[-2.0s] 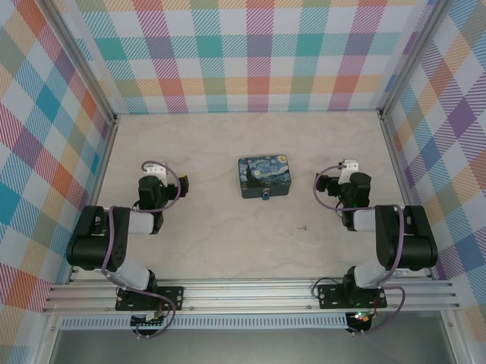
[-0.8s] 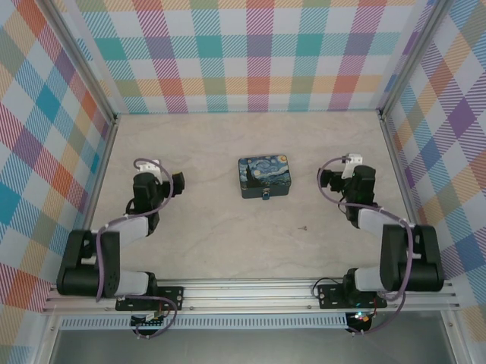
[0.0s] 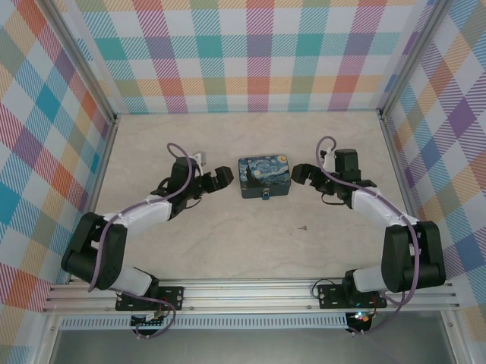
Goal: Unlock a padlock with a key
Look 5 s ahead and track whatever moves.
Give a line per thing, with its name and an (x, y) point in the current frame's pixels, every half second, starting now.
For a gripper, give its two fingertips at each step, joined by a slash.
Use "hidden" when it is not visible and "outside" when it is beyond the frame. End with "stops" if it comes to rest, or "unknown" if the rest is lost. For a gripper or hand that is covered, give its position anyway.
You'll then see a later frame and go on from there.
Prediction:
Starry Night tin box: (264, 176) (264, 176) (255, 178) (249, 180) stops
small metal key: (302, 227) (302, 227) (302, 227) (302, 227) (302, 227) (302, 228) (294, 224) (283, 199) (276, 180) (264, 167) (251, 162)
small blue padlock: (266, 195) (266, 195) (253, 197) (246, 199) stops
robot's left gripper: (211, 178)/(231, 173) (216, 185)/(235, 178) (201, 177)/(223, 172) (193, 172)/(217, 167) (191, 172)/(215, 168) (189, 172)/(213, 167) (187, 172)/(211, 167) (200, 167)/(220, 163) (241, 163)/(251, 164) (244, 163)/(249, 153) (248, 168)/(248, 156)
robot's right gripper: (295, 172)/(315, 179) (271, 173)/(291, 177) (257, 189)/(277, 192) (295, 216)/(310, 215) (306, 222)/(313, 223) (306, 227)/(310, 227) (302, 226)/(302, 226) (289, 199)/(289, 199) (282, 178)/(282, 178) (275, 165)/(275, 165) (258, 160)/(258, 160)

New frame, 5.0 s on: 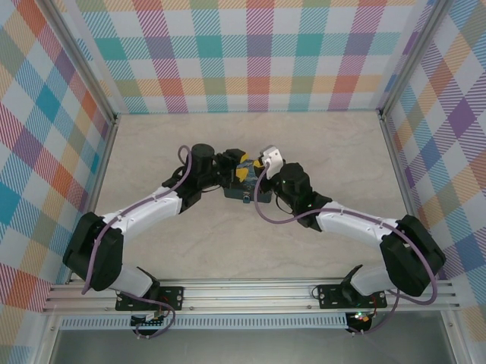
robot's left gripper: (247, 167)/(248, 155) (248, 166)/(248, 160) (248, 164)/(248, 164) (243, 155)/(243, 155) (251, 140)/(252, 140) (255, 142)/(255, 142) (255, 143)/(255, 143) (255, 145)/(255, 145) (254, 145)/(254, 145) (240, 139)/(249, 145) (240, 158)/(247, 163)
robot's right gripper: (259, 160)/(260, 160) (256, 162)/(256, 161) (255, 164)/(256, 163) (275, 164)/(289, 156) (267, 156)/(270, 150) (254, 157)/(253, 150) (252, 157)/(252, 154) (253, 156)/(253, 154) (253, 155)/(253, 154) (257, 158)/(258, 157) (259, 159)/(259, 159)

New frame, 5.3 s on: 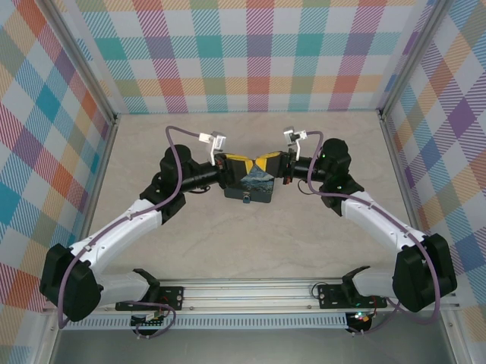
small metal key: (254, 161) (254, 160) (254, 160) (255, 162) (250, 171) hidden hidden hidden hidden hidden (250, 174)
robot's left gripper: (247, 158)/(251, 162) (252, 161)/(254, 163) (252, 161)/(255, 163) (254, 164)/(254, 164) (245, 173)/(245, 173) (244, 192)/(244, 192) (245, 195)/(245, 195) (245, 194)/(245, 194) (244, 193)/(245, 194) (230, 167)/(238, 182) (240, 154)/(251, 166)
robot's right gripper: (258, 157)/(258, 157) (257, 157)/(257, 157) (257, 156)/(258, 156) (258, 156)/(258, 156) (270, 176)/(277, 164) (265, 197)/(269, 178) (255, 197)/(257, 186) (254, 193)/(255, 191) (254, 192)/(254, 192) (263, 184)/(263, 184) (253, 169)/(253, 169)

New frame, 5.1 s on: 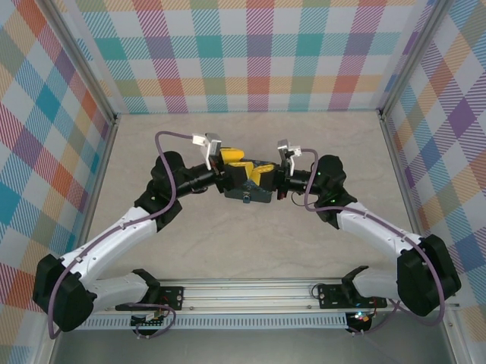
small metal key: (250, 174) (250, 172) (249, 171) (249, 171) (250, 173) (251, 175) (251, 176) (247, 180) (243, 184) (239, 188) (242, 197)
robot's left gripper: (242, 152)/(251, 164) (247, 156)/(251, 162) (250, 160)/(250, 160) (249, 162)/(249, 163) (250, 167)/(250, 167) (250, 167)/(250, 168) (250, 167)/(250, 168) (250, 168)/(250, 168) (246, 163)/(251, 171) (223, 167)/(236, 176) (227, 189)/(243, 193)
robot's right gripper: (252, 169)/(252, 169) (252, 166)/(252, 166) (252, 165)/(253, 164) (255, 184)/(258, 171) (251, 183)/(252, 170) (249, 180)/(249, 173) (250, 176)/(250, 174) (251, 175)/(251, 174) (252, 176)/(252, 176) (256, 177)/(256, 177) (257, 176)/(257, 176)

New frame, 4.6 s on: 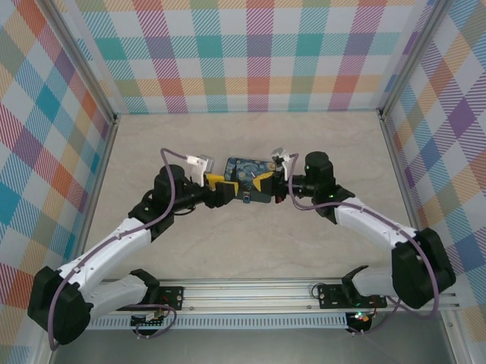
Starry Night tin box: (249, 180) (249, 180) (249, 178) (248, 174) (249, 173) (249, 173) (249, 173) (249, 173) (251, 171) stops
small metal key: (238, 189) (244, 198) (250, 199) hidden hidden hidden hidden hidden hidden hidden hidden
robot's left gripper: (222, 176)/(236, 183) (228, 190)/(246, 194) (230, 193)/(248, 196) (229, 179)/(245, 182) (232, 185)/(243, 188) (232, 187)/(244, 190) (234, 187)/(244, 190) (237, 186)/(246, 190) (239, 184)/(248, 189) (241, 182)/(249, 185) (243, 182)/(249, 185)

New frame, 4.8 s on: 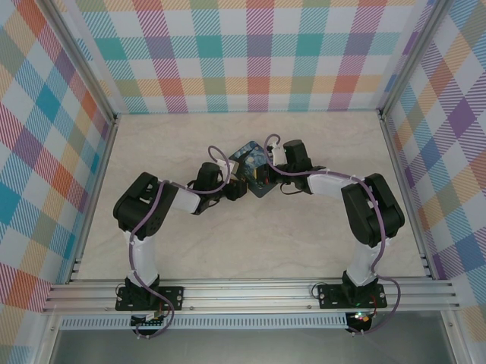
robot's left gripper: (242, 182)/(249, 184) (243, 182)/(250, 185) (246, 184)/(252, 186) (246, 184)/(253, 186) (246, 184)/(251, 186) (248, 187)/(253, 188) (251, 190)/(255, 190) (252, 194)/(256, 193) stops
robot's right gripper: (256, 172)/(256, 172) (256, 172)/(256, 172) (256, 172)/(256, 172) (256, 172)/(256, 172) (256, 172)/(256, 172) (263, 173)/(263, 173) (267, 202)/(268, 202) (264, 204)/(265, 204) (264, 206)/(265, 206) (263, 204)/(263, 204) (262, 200)/(262, 200)

